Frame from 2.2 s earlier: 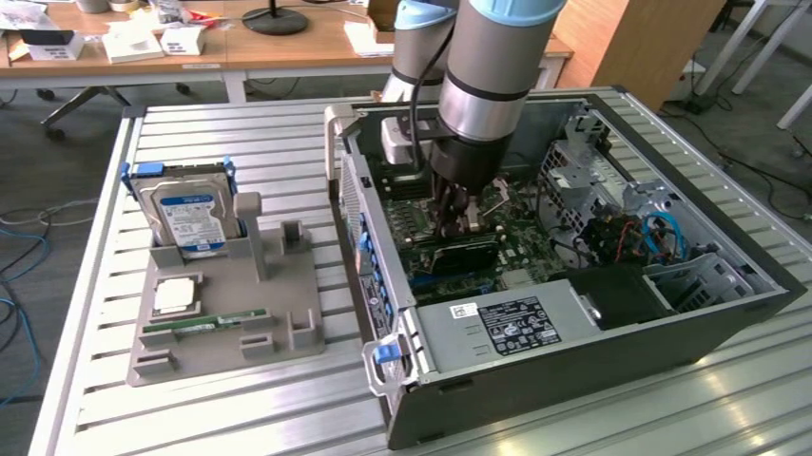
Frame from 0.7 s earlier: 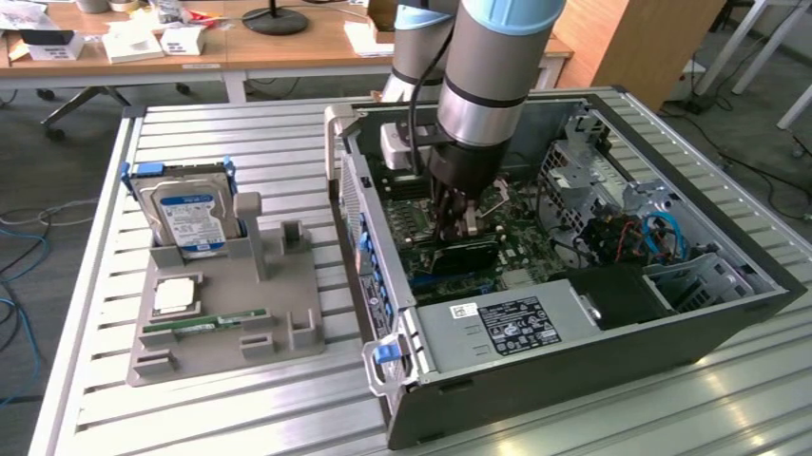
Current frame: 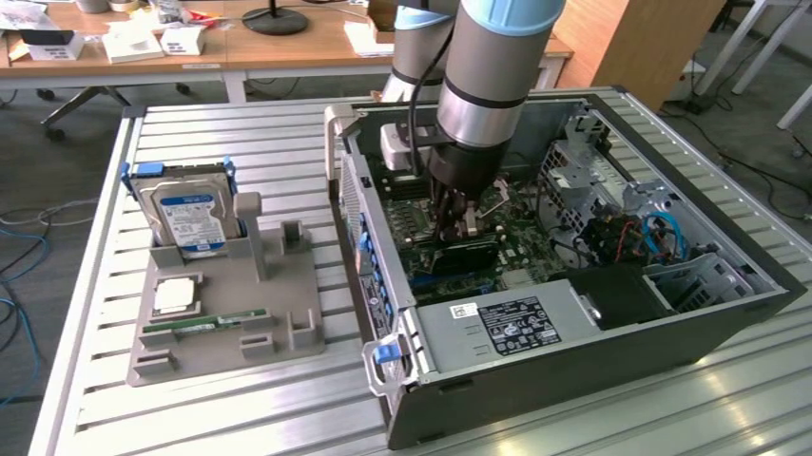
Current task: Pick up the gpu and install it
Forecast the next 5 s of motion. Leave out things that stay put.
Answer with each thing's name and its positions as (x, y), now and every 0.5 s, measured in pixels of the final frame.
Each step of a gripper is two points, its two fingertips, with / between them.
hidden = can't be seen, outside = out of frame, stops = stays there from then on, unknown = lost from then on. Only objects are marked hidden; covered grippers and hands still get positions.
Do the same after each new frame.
gripper: (441, 244)/(441, 244) (441, 244)/(441, 245) (441, 244)/(441, 245) (440, 244)/(441, 245) (439, 245)/(439, 245) (439, 245)/(439, 246) (439, 245)/(439, 246) (439, 243)/(440, 243) (441, 235)/(442, 235) (443, 229)/(443, 230) (444, 224)/(444, 224)

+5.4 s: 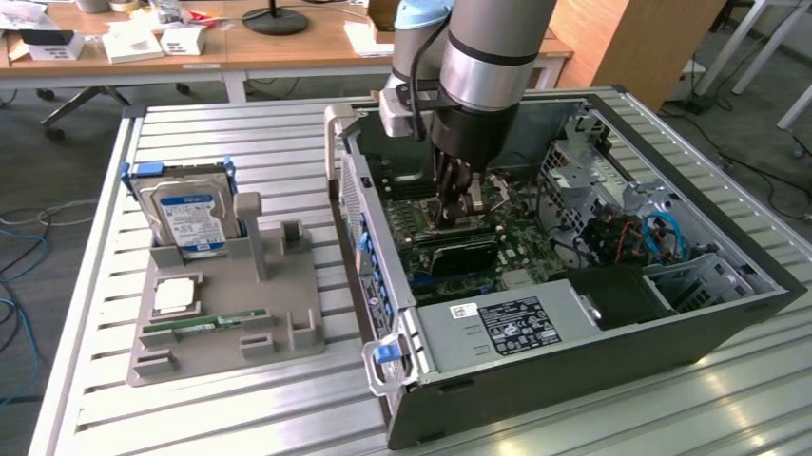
gripper: (444, 224)/(444, 224) (446, 224)/(446, 224) (447, 223)/(448, 224) (447, 224)/(447, 224) (447, 225)/(447, 225) (447, 224)/(448, 224) (448, 218)/(449, 219) (450, 213)/(450, 214) (452, 211)/(452, 211) (459, 208)/(459, 208) (467, 204)/(467, 205)

